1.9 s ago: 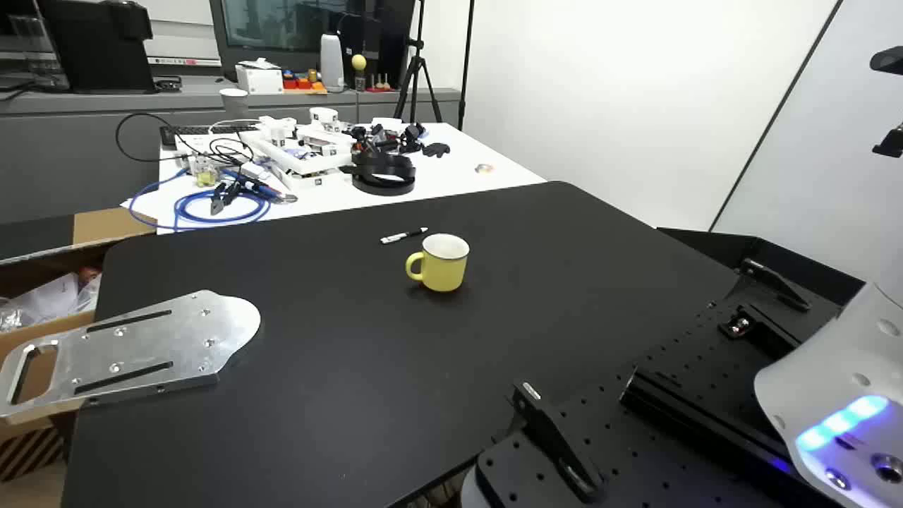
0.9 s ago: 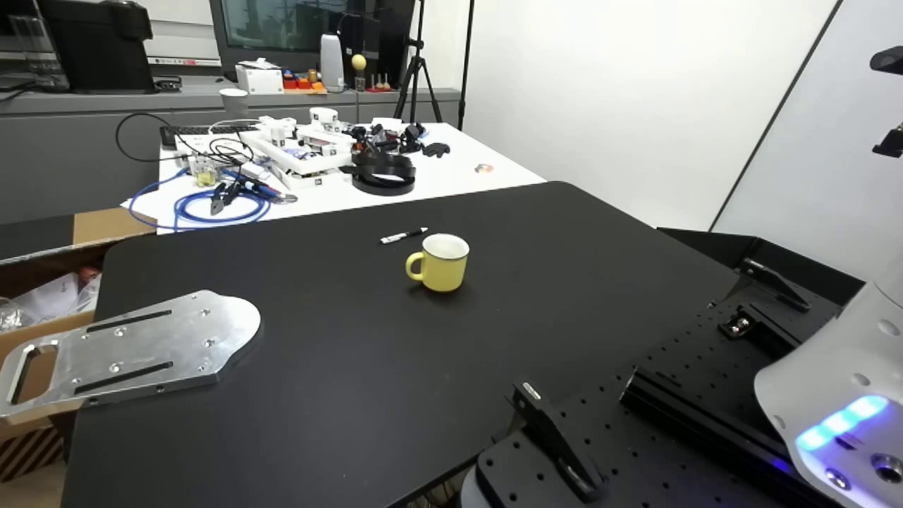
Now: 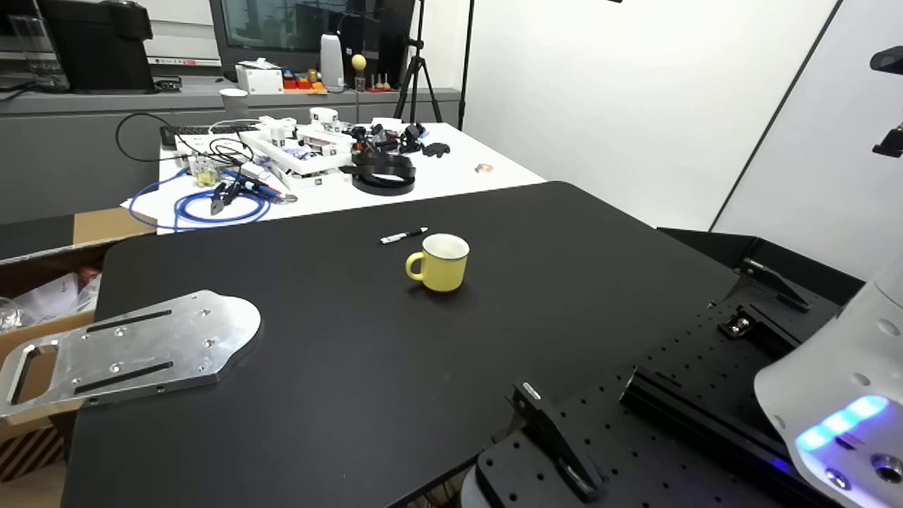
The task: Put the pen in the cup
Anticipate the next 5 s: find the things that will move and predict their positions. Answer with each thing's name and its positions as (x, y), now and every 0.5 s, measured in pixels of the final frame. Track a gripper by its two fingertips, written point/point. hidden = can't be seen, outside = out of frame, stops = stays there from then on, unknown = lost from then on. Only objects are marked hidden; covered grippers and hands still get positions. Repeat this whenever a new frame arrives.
gripper: outside (588, 3)/outside (555, 8)/outside (550, 8)/outside (550, 8)/outside (510, 17)/(559, 14) (439, 43)/(478, 51) (408, 63)/(442, 72) (407, 61)/(440, 70) (387, 72)/(418, 86) (367, 114)/(398, 129)

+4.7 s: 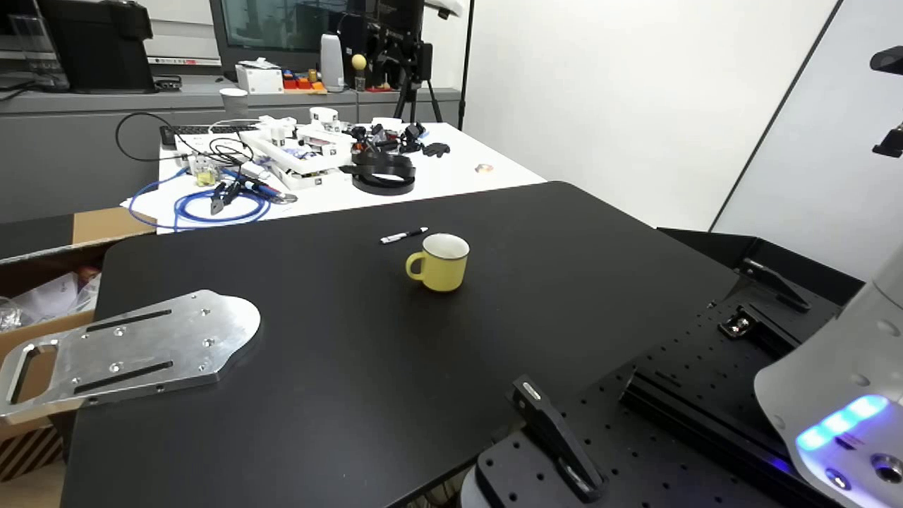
gripper: (378, 85)/(409, 100) (365, 127)/(395, 141) (365, 155)/(392, 170) (368, 184)/(393, 198) (372, 188)/(396, 201) (374, 199)/(398, 211) (382, 213)/(405, 227) (384, 219)/(407, 233) (384, 223)/(407, 237) (384, 228)/(406, 242) (389, 237)/(400, 244)

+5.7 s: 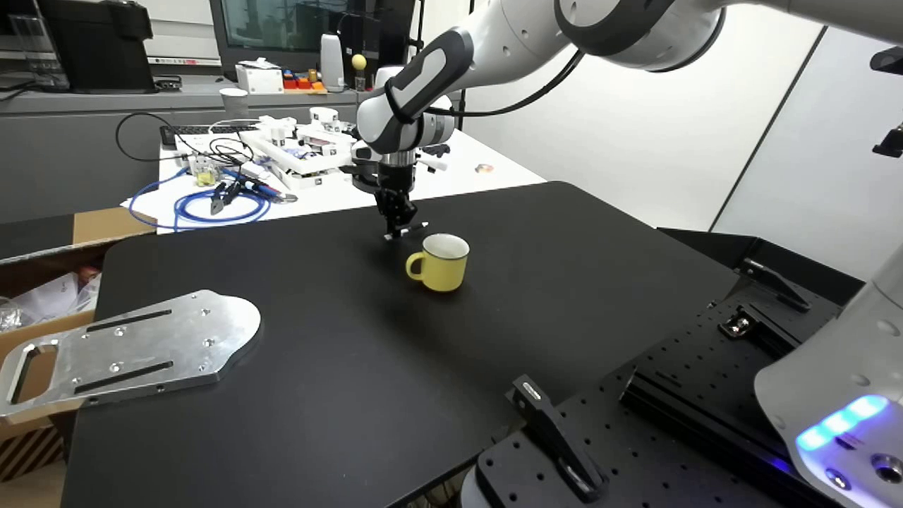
black and white pen: (406, 230) (399, 210) (392, 178) (391, 164) (395, 170) (410, 186) (420, 197) (430, 208) (436, 225) (441, 243) (439, 248)
gripper: (392, 233)/(396, 236) (384, 210)/(388, 212) (378, 176)/(381, 178) (379, 159)/(383, 161) (379, 160)/(384, 162) (393, 175)/(398, 177) (406, 184)/(411, 186) (417, 196)/(422, 198) (429, 216)/(434, 219) (432, 234)/(437, 237) (414, 207)/(432, 218)

